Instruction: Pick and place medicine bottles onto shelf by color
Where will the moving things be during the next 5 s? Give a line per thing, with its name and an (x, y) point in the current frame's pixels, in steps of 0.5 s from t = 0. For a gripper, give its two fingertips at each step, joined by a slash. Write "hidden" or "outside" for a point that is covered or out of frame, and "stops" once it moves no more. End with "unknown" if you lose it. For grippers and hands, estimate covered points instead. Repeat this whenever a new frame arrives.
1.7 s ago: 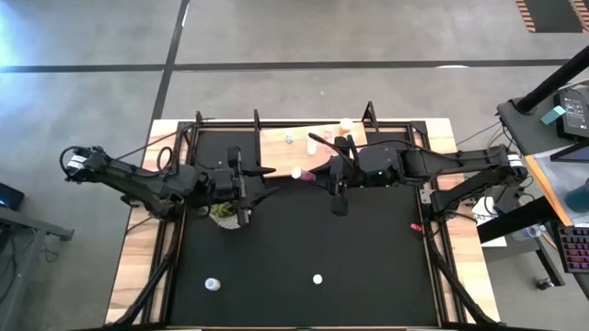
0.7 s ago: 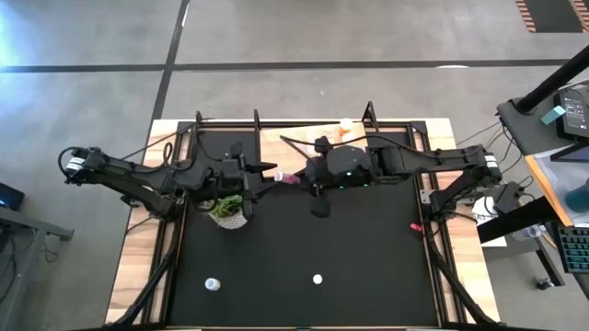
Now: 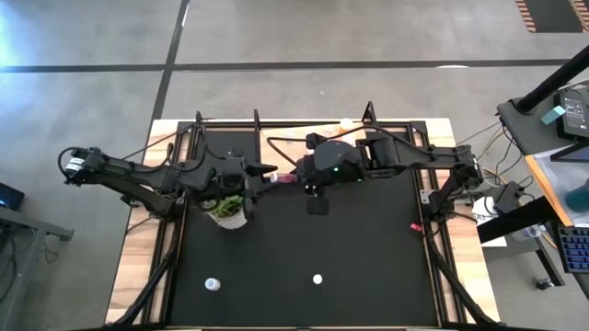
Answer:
left gripper: (278, 167)/(280, 183) (279, 170)/(280, 182) (280, 172)/(281, 182) (281, 168)/(281, 178) (284, 164)/(285, 173) (289, 162)/(289, 169) (292, 152)/(287, 158) (291, 147)/(286, 153) stops
right gripper: (288, 173)/(288, 183) (288, 173)/(288, 183) (289, 172)/(289, 184) (298, 166)/(298, 183) (319, 158)/(318, 177) (335, 153)/(333, 171) (342, 150)/(338, 167) (342, 151)/(337, 166) (340, 151)/(334, 168) (335, 149)/(329, 165) (335, 148)/(329, 165)

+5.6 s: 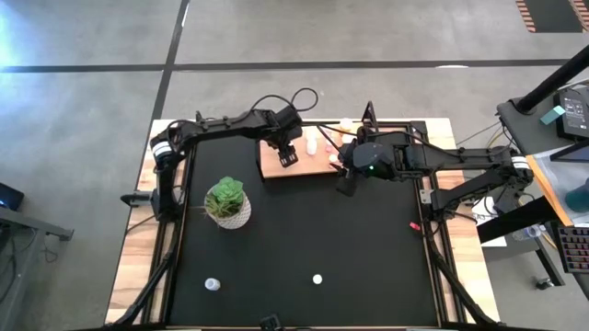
left gripper: (294, 143)/(283, 151) (293, 150)/(280, 160) (291, 158)/(276, 169) (285, 176)/(270, 188) (269, 209)/(253, 221) (245, 243)/(228, 256) (221, 277)/(203, 290) (220, 278)/(205, 289) (217, 280)/(208, 288) (223, 278)/(214, 286) (230, 276)/(221, 284)
right gripper: (335, 148)/(329, 165) (333, 157)/(327, 174) (331, 166)/(325, 183) (330, 184)/(324, 200) (332, 204)/(326, 220) (335, 211)/(330, 228) (338, 218)/(334, 235) stops

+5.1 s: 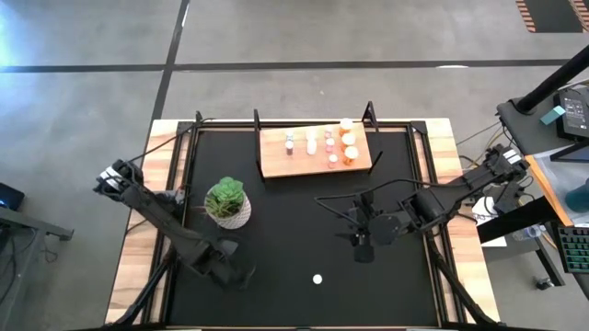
left gripper: (231, 276)/(222, 283) (256, 254)/(247, 259) (282, 232)/(271, 236) (296, 212)/(285, 215) (293, 201)/(282, 204) (294, 201)/(281, 204) (295, 196)/(277, 201) (279, 200)/(264, 211) (254, 203)/(243, 220) (235, 194)/(227, 215) (231, 185)/(227, 207)
right gripper: (338, 217)/(335, 234) (340, 215)/(337, 233) (341, 213)/(339, 231) (342, 212)/(339, 229) (342, 212)/(339, 229) (342, 212)/(339, 229) (342, 212)/(339, 229) (334, 200)/(330, 216) (311, 193)/(306, 210) (294, 194)/(290, 210) (287, 195)/(284, 211)

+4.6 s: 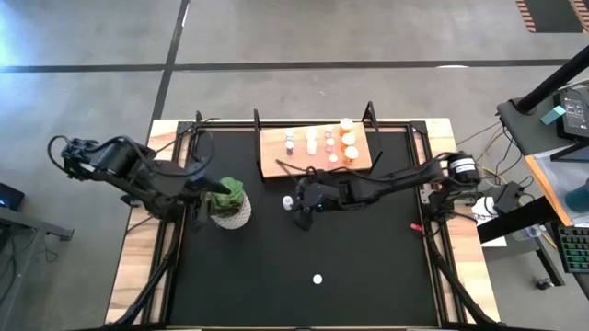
white bottle with blue label: (287, 203) (287, 203) (287, 203) (287, 203) (289, 200) (289, 199) (292, 195) (312, 158) (315, 151) hidden hidden
left gripper: (232, 191)/(225, 213) (231, 183)/(227, 205) (231, 183)/(228, 204) (229, 182)/(227, 202) (230, 180)/(229, 199) (230, 179)/(230, 198) (230, 178)/(230, 198) (230, 177)/(232, 195) (230, 175)/(233, 193) stops
right gripper: (292, 194)/(288, 211) (286, 195)/(283, 211) (286, 195)/(283, 210) (287, 197)/(285, 208) (289, 195)/(287, 206) (289, 194)/(288, 205) (292, 190)/(290, 201) (311, 156)/(309, 166) (314, 149)/(311, 159) (313, 151)/(311, 161) (312, 154)/(310, 164)

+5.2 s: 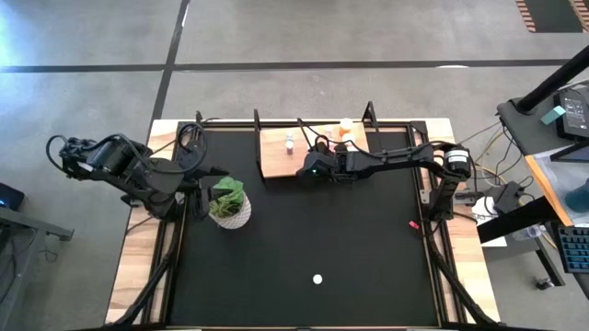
left gripper: (230, 173)/(234, 190) (230, 173)/(234, 190) (230, 173)/(234, 190) (230, 173)/(234, 190) (230, 174)/(233, 193) (235, 181)/(236, 200) (255, 192)/(256, 210) (268, 203)/(270, 221) (276, 218)/(277, 236) stops
right gripper: (312, 155)/(310, 165) (312, 154)/(309, 167) (311, 155)/(308, 171) (310, 158)/(307, 175) (307, 201)/(305, 218) (318, 254)/(321, 271) (332, 286)/(338, 303) (329, 287)/(336, 303) (319, 275)/(326, 291) (314, 272)/(320, 287) (314, 274)/(319, 284)

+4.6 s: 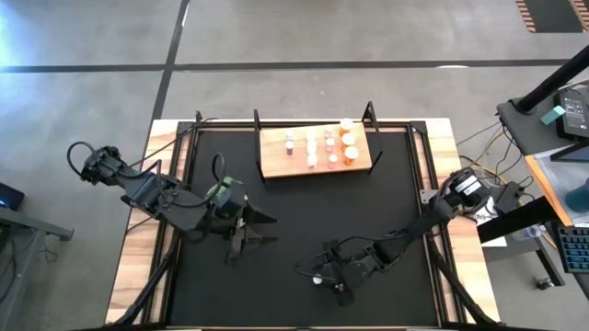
dark bottle with white cap: (318, 279) (317, 279) (317, 278) (309, 259) (298, 215) (296, 188) (298, 192) (300, 195) stops
left gripper: (278, 221)/(279, 239) (278, 221)/(279, 239) (278, 221)/(279, 239) (278, 220)/(278, 239) (267, 207)/(266, 227) (247, 184)/(246, 205) (238, 178)/(236, 199) (232, 174)/(230, 196) (235, 175)/(233, 197) (251, 174)/(249, 196) (283, 168)/(282, 190)
right gripper: (313, 272)/(319, 287) (315, 274)/(319, 283) (314, 273)/(318, 282) (308, 255)/(311, 264) (298, 211)/(298, 221) (296, 184)/(295, 194) (298, 188)/(297, 197) (300, 190)/(299, 200) (301, 188)/(299, 202) (308, 182)/(303, 198) (322, 169)/(317, 185)

